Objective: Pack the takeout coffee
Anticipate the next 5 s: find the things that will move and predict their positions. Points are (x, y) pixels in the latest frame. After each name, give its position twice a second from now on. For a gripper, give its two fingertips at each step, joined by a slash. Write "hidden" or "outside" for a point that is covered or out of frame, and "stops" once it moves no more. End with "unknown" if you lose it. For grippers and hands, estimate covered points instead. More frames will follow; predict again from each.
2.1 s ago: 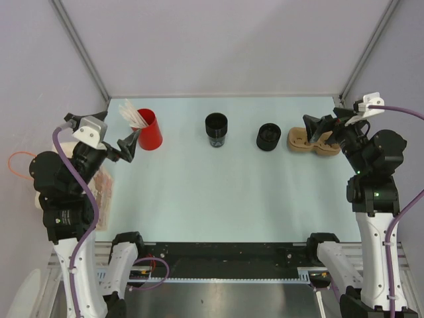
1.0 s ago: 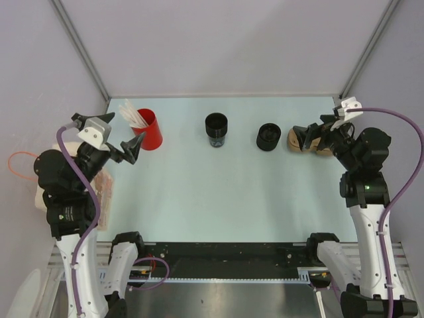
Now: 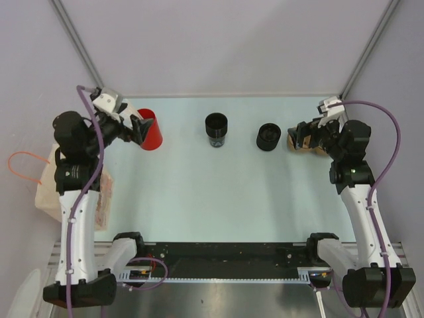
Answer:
robot's left gripper: (128, 104)/(153, 118) (136, 113)/(159, 128) (129, 133)/(153, 147) (123, 139)/(148, 152) (125, 143)/(150, 156) (127, 144)/(151, 157) (128, 145)/(152, 158) stops
robot's right gripper: (289, 129)/(312, 119) (286, 131)/(308, 121) (299, 129)/(323, 124) (309, 135)/(329, 133) (311, 140)/(328, 140) (311, 138)/(326, 139) (309, 136)/(323, 137) (311, 139)/(322, 140) (312, 140)/(320, 140) (311, 139)/(320, 140) (312, 139)/(327, 137)

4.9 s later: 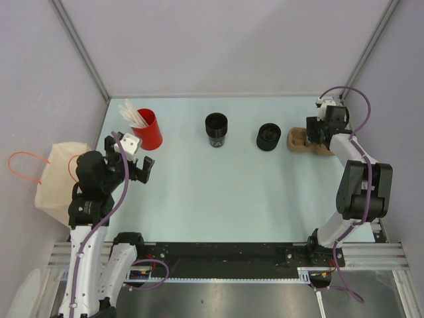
robot's right gripper: (310, 138)/(326, 137) (321, 143)/(331, 141) (317, 148)/(324, 146) (317, 147)/(320, 145) (317, 144)/(321, 143) (318, 145)/(321, 144) (317, 147)/(322, 145) (319, 146)/(319, 146) (319, 146)/(319, 146) (321, 141)/(321, 141) (321, 141)/(323, 140)

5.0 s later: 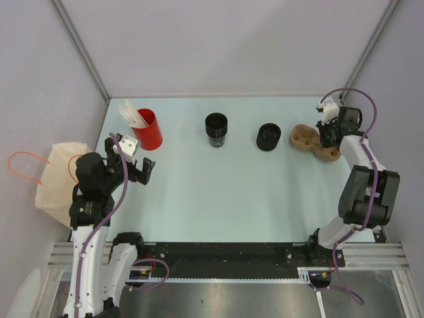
brown pulp cup carrier stack: (316, 142) (316, 142) (316, 142) (316, 142) (316, 142) (317, 142) (319, 142) (320, 141) (324, 141) stops
robot's right gripper: (321, 141)/(323, 140) (319, 149)/(323, 148) (318, 151)/(321, 150) (317, 150)/(319, 149) (318, 149)/(318, 149) (319, 147)/(320, 147) (322, 144)/(322, 144) (324, 144)/(324, 144) (330, 135)/(330, 135) (325, 140)/(341, 135) (321, 145)/(337, 141)

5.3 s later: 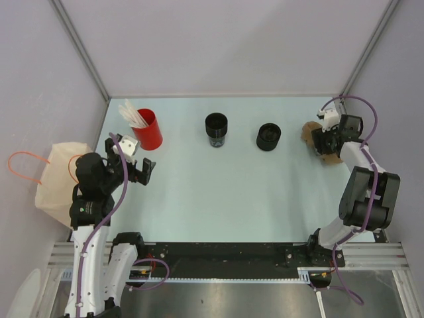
robot's right gripper: (315, 149)/(329, 145) (317, 143)/(331, 141) (316, 137)/(329, 137) (317, 137)/(338, 130) (313, 142)/(330, 132) (314, 145)/(329, 134) (314, 146)/(329, 136) (313, 149)/(326, 138) (313, 148)/(325, 139) (314, 147)/(325, 139) (315, 144)/(323, 138)

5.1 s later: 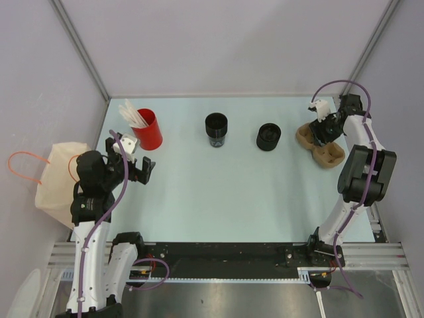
robot's right gripper: (315, 144)/(324, 137) (314, 146)/(329, 135) (314, 148)/(328, 138) (316, 146)/(324, 140) (316, 146)/(324, 141) (317, 144)/(325, 138) (317, 140)/(325, 135) (313, 141)/(322, 136) (317, 136)/(323, 134) (328, 133)/(335, 131) (334, 139)/(337, 138)

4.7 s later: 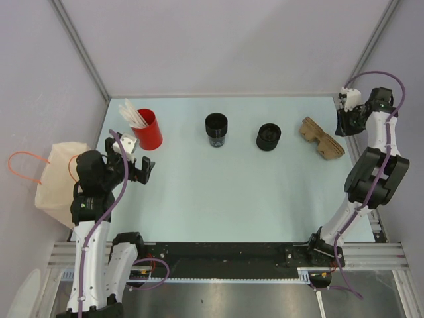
brown pulp cup carrier stack: (322, 138) (322, 138) (321, 138) (322, 138) (322, 138) (322, 138) (322, 138) (321, 139) (321, 139) (314, 140) (303, 142)
robot's right gripper: (336, 133)/(341, 132) (330, 139)/(334, 138) (329, 140)/(332, 139) (330, 139)/(334, 138) (331, 138)/(334, 137) (331, 137)/(333, 137) (331, 137)/(333, 137) (330, 138)/(330, 138) (329, 138)/(329, 138) (319, 140)/(319, 140) (303, 143)/(303, 143)

